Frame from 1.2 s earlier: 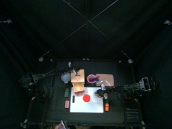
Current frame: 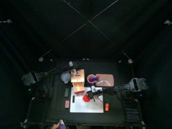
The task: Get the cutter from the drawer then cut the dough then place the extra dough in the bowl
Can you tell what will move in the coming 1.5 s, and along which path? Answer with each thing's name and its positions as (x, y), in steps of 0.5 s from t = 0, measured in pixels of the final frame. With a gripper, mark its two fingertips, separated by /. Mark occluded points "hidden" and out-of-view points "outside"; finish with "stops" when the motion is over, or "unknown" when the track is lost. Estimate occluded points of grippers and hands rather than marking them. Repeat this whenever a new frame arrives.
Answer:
right gripper: (96, 101)/(96, 99) (90, 103)/(89, 102) (86, 102)/(85, 101) (83, 100)/(82, 99)

